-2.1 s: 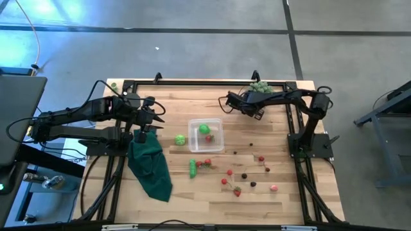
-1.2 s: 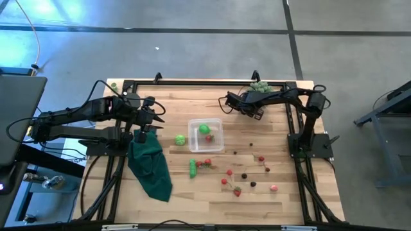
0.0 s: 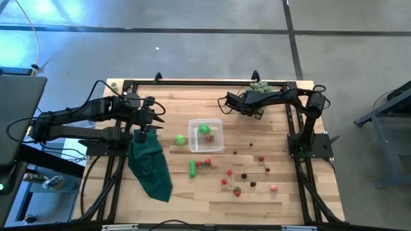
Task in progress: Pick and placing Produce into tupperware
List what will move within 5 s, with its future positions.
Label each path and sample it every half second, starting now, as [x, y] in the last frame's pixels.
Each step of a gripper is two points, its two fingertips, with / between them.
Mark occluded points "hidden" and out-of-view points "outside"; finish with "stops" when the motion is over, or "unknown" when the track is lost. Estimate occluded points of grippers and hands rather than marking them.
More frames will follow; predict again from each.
small pink berry: hidden hidden hidden hidden hidden [211, 127] hidden hidden hidden hidden [196, 139]
robot's right gripper: [241, 108]/[246, 110] [232, 112]/[236, 113] [226, 114]/[230, 114] [223, 108]/[228, 108] [213, 117]/[216, 114] [209, 133]/[212, 129] [207, 136]/[209, 132] [204, 141]/[206, 136] [204, 143]/[206, 138] [202, 137]/[204, 130] [218, 117]/[223, 110]

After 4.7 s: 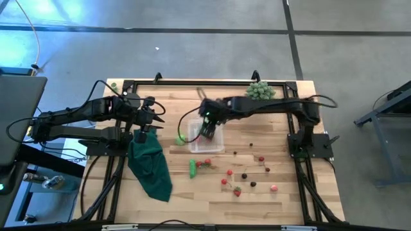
robot's right gripper: [204, 125]/[207, 118] [229, 123]/[235, 117] [246, 141]/[254, 136] [265, 164]/[272, 160] [270, 187]/[275, 183] [272, 190]/[277, 184] [273, 191]/[278, 185] [274, 192]/[279, 186] [273, 193]/[278, 187] [273, 192]/[278, 187] [270, 190]/[273, 186]

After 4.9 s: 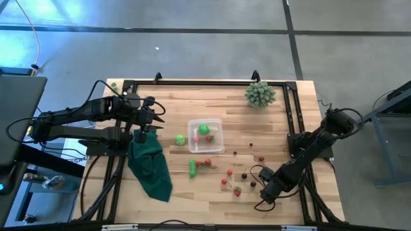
pale pink strawberry: hidden [256, 169] [240, 146] hidden hidden hidden hidden hidden [204, 141] stops
robot's right gripper: [271, 191]/[274, 187] [259, 179]/[262, 175] [232, 143]/[234, 139] [210, 130]/[212, 125] [203, 142]/[205, 137] [204, 144]/[206, 139] [202, 144]/[204, 138] [202, 129]/[206, 122] [225, 142]/[231, 136] [242, 180]/[248, 177] [237, 192]/[243, 188]

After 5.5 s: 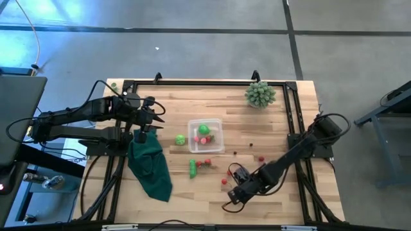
robot's right gripper: [236, 196]/[242, 192] [235, 195]/[243, 190] [233, 195]/[241, 190] [233, 194]/[241, 190] [234, 194]/[241, 190] [235, 194]/[239, 191] [231, 196]/[235, 192] [212, 173]/[215, 168] [202, 131]/[205, 127] [203, 139]/[206, 136] [204, 139]/[207, 136]

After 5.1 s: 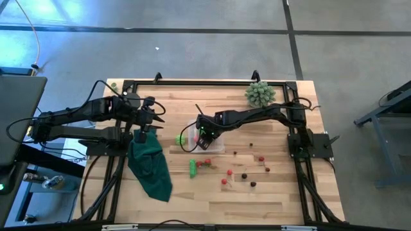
robot's right gripper: [204, 140]/[207, 136] [201, 140]/[206, 134] [206, 132]/[212, 125] [238, 140]/[245, 133] [256, 155]/[262, 149] [265, 160]/[269, 153] [261, 161]/[264, 153] [260, 163]/[263, 156] [260, 164]/[262, 158] [260, 163]/[262, 159] [256, 161]/[257, 159]

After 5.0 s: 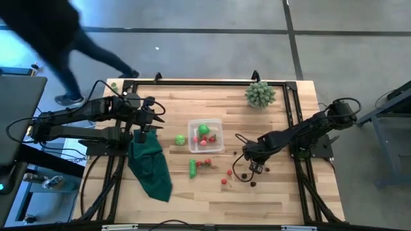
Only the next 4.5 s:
robot's right gripper: [256, 161]/[257, 159] [231, 146]/[232, 143] [209, 131]/[210, 129] [207, 138]/[208, 136] [207, 139]/[209, 136] [204, 137]/[206, 133] [214, 125]/[217, 120] [237, 136]/[239, 133] [250, 143]/[253, 141] [250, 145]/[253, 143]

